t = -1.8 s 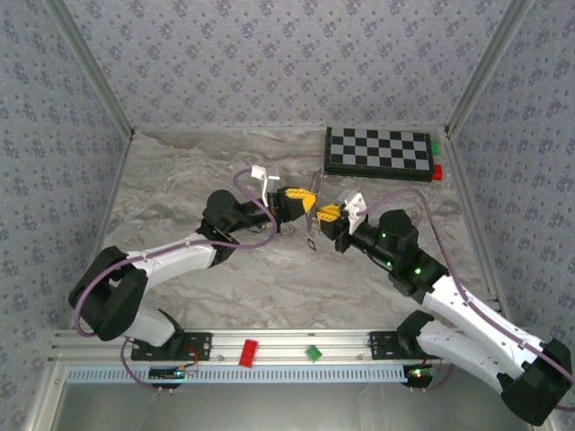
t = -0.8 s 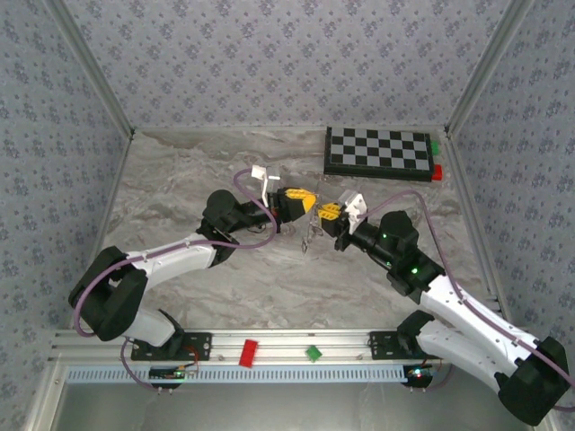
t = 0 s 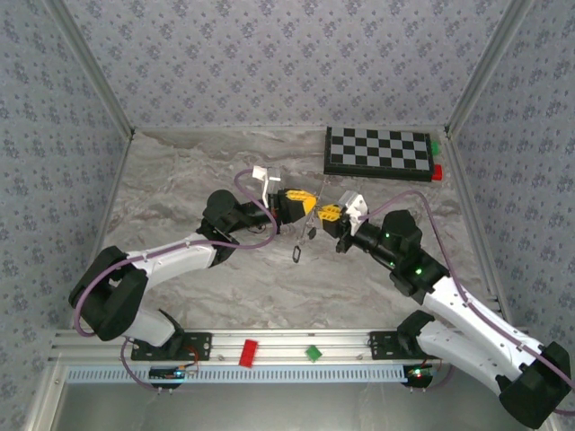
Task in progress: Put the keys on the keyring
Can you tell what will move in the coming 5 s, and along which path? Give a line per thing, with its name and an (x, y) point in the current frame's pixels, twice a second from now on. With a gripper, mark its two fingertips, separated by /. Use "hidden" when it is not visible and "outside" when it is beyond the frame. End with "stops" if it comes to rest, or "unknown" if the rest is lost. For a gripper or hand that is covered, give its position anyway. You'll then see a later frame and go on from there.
metal keyring plate with keys: (314, 211) (315, 209) (319, 211) (321, 214) (322, 212) (319, 213) (324, 206) (327, 204) (326, 203) (313, 212) (296, 215)
robot's left gripper: (315, 198)/(315, 198) (316, 198)/(316, 198) (317, 203)/(317, 203) (321, 205)/(321, 205) (310, 196)/(314, 204) (301, 187)/(308, 202) (299, 185)/(309, 203) (300, 187)/(309, 202) (301, 189)/(309, 203) (286, 183)/(299, 196) (268, 182)/(281, 193)
robot's right gripper: (320, 212)/(320, 212) (323, 211)/(323, 211) (330, 206)/(330, 206) (330, 205)/(330, 205) (329, 207)/(329, 207) (329, 207)/(329, 207) (334, 194)/(334, 194) (336, 197)/(336, 197) (336, 196)/(336, 196) (327, 204)/(327, 204) (303, 200)/(303, 200)

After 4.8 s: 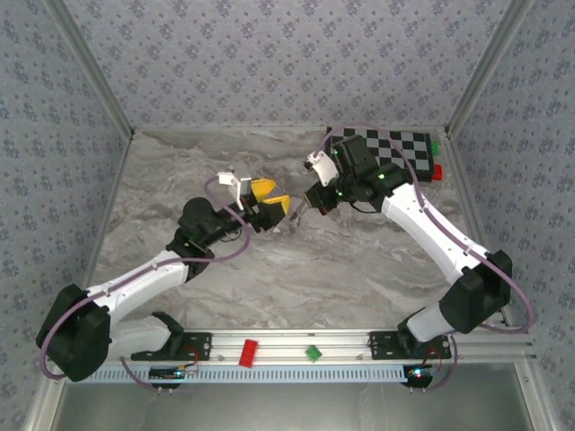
metal keyring plate with keys: (298, 214) (292, 218) (300, 216) (308, 215) (316, 213) (315, 214) (318, 213) (320, 214) (321, 216) (323, 218) (323, 224)
robot's left gripper: (274, 183)/(287, 195) (273, 186)/(283, 196) (292, 191)/(299, 201) (304, 203)/(308, 211) (310, 210)/(311, 210) (309, 206)/(311, 209) (307, 205)/(311, 211) (309, 201)/(313, 208) (314, 206)/(317, 215) (319, 209)/(320, 213) (320, 211)/(320, 212)
robot's right gripper: (309, 197)/(309, 197) (303, 202)/(303, 202) (305, 205)/(305, 205) (313, 205)/(313, 205) (323, 201)/(323, 201) (324, 203)/(324, 203) (325, 203)/(325, 203) (324, 205)/(324, 205) (323, 207)/(323, 207) stops

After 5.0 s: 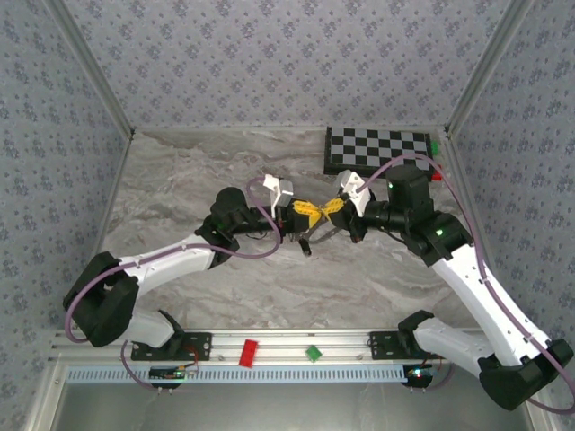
robot's left gripper: (320, 211)/(320, 212) (319, 211)/(319, 211) (315, 205)/(315, 205) (311, 198)/(314, 205) (311, 198)/(314, 207) (321, 209)/(324, 217) (322, 208)/(325, 217) (326, 212)/(326, 214) (324, 209)/(327, 216) (304, 195)/(308, 202) (316, 213)/(319, 220)
robot's right gripper: (325, 210)/(325, 210) (327, 212)/(327, 212) (330, 219)/(330, 219) (332, 217)/(332, 217) (333, 214)/(333, 214) (331, 214)/(331, 214) (330, 216)/(330, 216) (330, 216)/(330, 216) (334, 218)/(334, 218) (332, 215)/(332, 215) (328, 215)/(328, 215)

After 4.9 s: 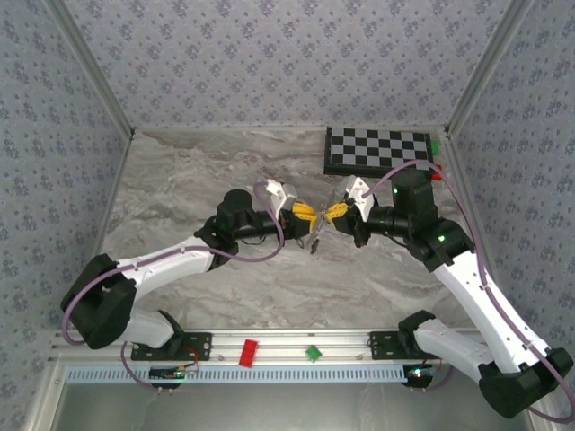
metal keyring plate with keys: (327, 213) (325, 217) (323, 220) (320, 222) (327, 228) (329, 218) (332, 221) stops
robot's left gripper: (314, 211)/(317, 217) (315, 212)/(318, 220) (313, 208)/(318, 222) (311, 206)/(318, 223) (306, 200)/(315, 220) (314, 200)/(321, 218) (324, 203)/(330, 221) (331, 209)/(334, 225) (333, 215)/(335, 225) (330, 208)/(334, 225) (330, 205)/(334, 222)
robot's right gripper: (328, 215)/(328, 215) (327, 215)/(327, 215) (325, 219)/(325, 219) (327, 222)/(327, 222) (335, 215)/(335, 215) (341, 210)/(341, 210) (340, 207)/(340, 207) (339, 211)/(339, 211) stops

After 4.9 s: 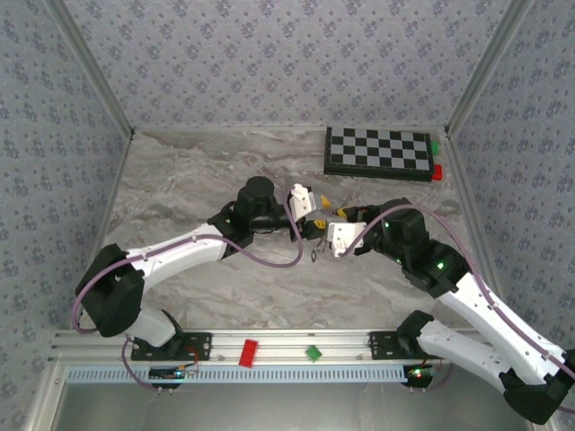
metal keyring plate with keys: (331, 224) (331, 225) (331, 226) (332, 225) (332, 221) (332, 220) (333, 221) (339, 224) (337, 224) (316, 226) (294, 228)
robot's left gripper: (329, 206)/(333, 222) (333, 209)/(336, 221) (334, 214)/(335, 224) (334, 216)/(335, 221) (332, 217)/(332, 217) (331, 216)/(331, 216) (331, 214)/(331, 214) (331, 208)/(333, 219) (330, 208)/(332, 218) (315, 187)/(325, 212) (248, 164)/(280, 184)
robot's right gripper: (340, 213)/(340, 213) (339, 215)/(339, 215) (340, 214)/(340, 214) (342, 215)/(342, 215) (348, 219)/(348, 219) (352, 218)/(352, 218) (347, 217)/(347, 217) (348, 219)/(348, 219) (348, 216)/(348, 216) (343, 214)/(343, 214) (310, 217)/(310, 217)

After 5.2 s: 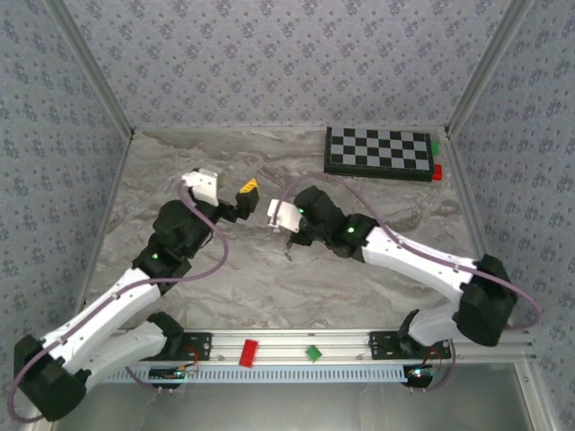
metal keyring plate with keys: (286, 229) (287, 231) (288, 232) (289, 234) (298, 243) (304, 248) stops
robot's left gripper: (217, 168)/(252, 179) (191, 176)/(226, 179) (189, 179)/(224, 181) (191, 179)/(225, 180) (192, 180)/(226, 180) (192, 180)/(226, 180) (192, 180)/(226, 180) (191, 180)/(225, 180) (199, 184)/(232, 183) (197, 188)/(230, 184) (149, 206)/(181, 197)
robot's right gripper: (289, 216)/(289, 216) (274, 209)/(274, 209) (290, 223)/(290, 223) (301, 237)/(301, 237) (312, 249)/(312, 249) (315, 258)/(315, 258) (314, 269)/(315, 268) (310, 276)/(317, 267) (325, 244)/(344, 233) (379, 213)/(414, 214) (397, 212)/(430, 218)

